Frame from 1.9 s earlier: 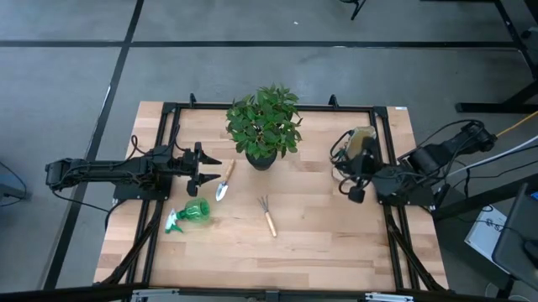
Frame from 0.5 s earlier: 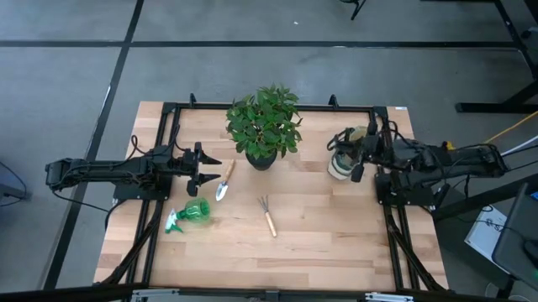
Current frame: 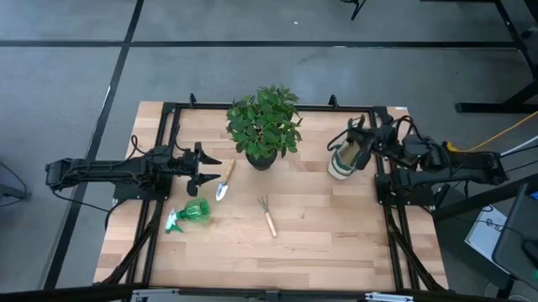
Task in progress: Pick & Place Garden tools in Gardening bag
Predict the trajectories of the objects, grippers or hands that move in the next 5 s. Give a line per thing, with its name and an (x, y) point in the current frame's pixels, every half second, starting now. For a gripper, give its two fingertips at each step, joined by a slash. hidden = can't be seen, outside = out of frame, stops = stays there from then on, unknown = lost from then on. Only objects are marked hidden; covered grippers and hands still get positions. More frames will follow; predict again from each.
robot's right gripper: (348, 130)/(349, 128) (351, 130)/(352, 129) (345, 133)/(346, 132) (343, 135)/(344, 134) (347, 132)/(348, 132) (346, 136)/(347, 135) (343, 137)/(349, 134) (339, 139)/(344, 133) (343, 143)/(349, 138) (355, 149)/(360, 145) (349, 163)/(352, 158)

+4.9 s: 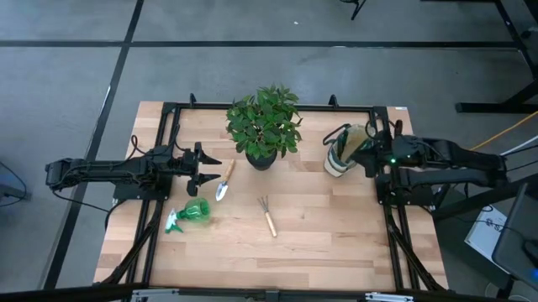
canvas gardening bag: (348, 149) (349, 149) (349, 149) (349, 149) (346, 148) (342, 145) stops
robot's right gripper: (350, 158)/(355, 153) (351, 182)/(356, 178) (354, 180)/(362, 176) (351, 175)/(358, 170) (336, 169)/(344, 164) (322, 167)/(329, 161) (317, 172)/(322, 165) (321, 193)/(321, 183) (318, 213)/(314, 202) (314, 192)/(312, 181) (333, 183)/(331, 171)

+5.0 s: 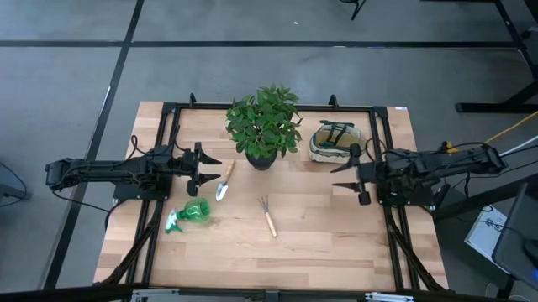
robot's left gripper: (222, 165)/(221, 176) (222, 165)/(221, 176) (222, 165)/(221, 176) (222, 165)/(221, 176) (222, 166)/(221, 177) (222, 166)/(221, 177) (222, 164)/(221, 175) (221, 158)/(221, 169) stops
robot's right gripper: (332, 184)/(330, 172) (340, 175)/(340, 163) (347, 162)/(348, 151) stops

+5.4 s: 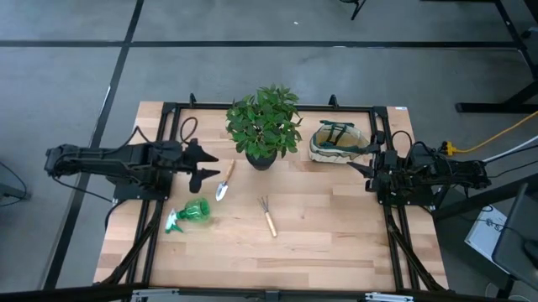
wooden-handled trowel: (225, 180) (225, 180) (225, 180) (225, 180) (225, 180) (224, 180) (219, 177) (224, 188) (240, 194) (250, 190) (262, 186)
robot's left gripper: (218, 162)/(219, 173) (215, 170)/(216, 180) (212, 172)/(216, 182) (223, 172)/(228, 181) (220, 172)/(226, 180) (220, 171)/(226, 179) (222, 175)/(225, 179) (231, 189)/(232, 192) (245, 192)/(244, 195) (254, 189)/(254, 193) (265, 185)/(264, 189)

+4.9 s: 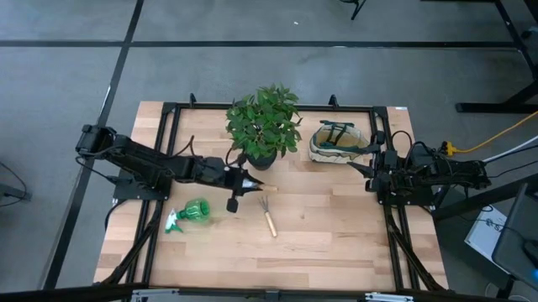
wooden-handled trowel: (259, 186) (272, 185) (286, 186) (298, 196) hidden hidden hidden hidden hidden hidden hidden
green potted plant: (264, 127) (264, 127) (264, 127) (264, 127) (264, 127) (264, 126) (263, 126) (260, 125) (226, 122) (216, 121) (215, 122)
robot's left gripper: (263, 185)/(263, 189) (278, 187)/(277, 191) (288, 183)/(287, 187) (304, 193)/(303, 196) (305, 180)/(305, 183) (302, 170)/(301, 173) (293, 161)/(293, 164) (290, 162)/(290, 165) (264, 162)/(264, 165) (261, 166)/(261, 169) (276, 173)/(276, 176)

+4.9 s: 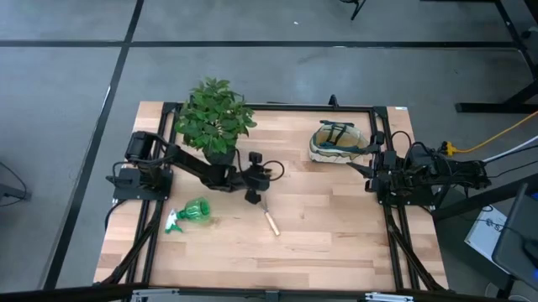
wooden-handled trowel: hidden (285, 180) (300, 181) (305, 180) (304, 174) (302, 169) stops
robot's left gripper: (272, 171)/(272, 174) (286, 176)/(286, 180) (301, 178)/(301, 182) (307, 177)/(307, 181) (306, 168)/(306, 172) (303, 168)/(303, 172) stops
robot's right gripper: (346, 163)/(348, 151) (346, 163)/(348, 151) (346, 163)/(348, 151) (346, 163)/(348, 151) (346, 163)/(348, 151) (346, 163)/(348, 151) (347, 167)/(347, 156) (344, 181)/(342, 170) (323, 179)/(322, 168) (314, 176)/(314, 165) (312, 172)/(312, 163)

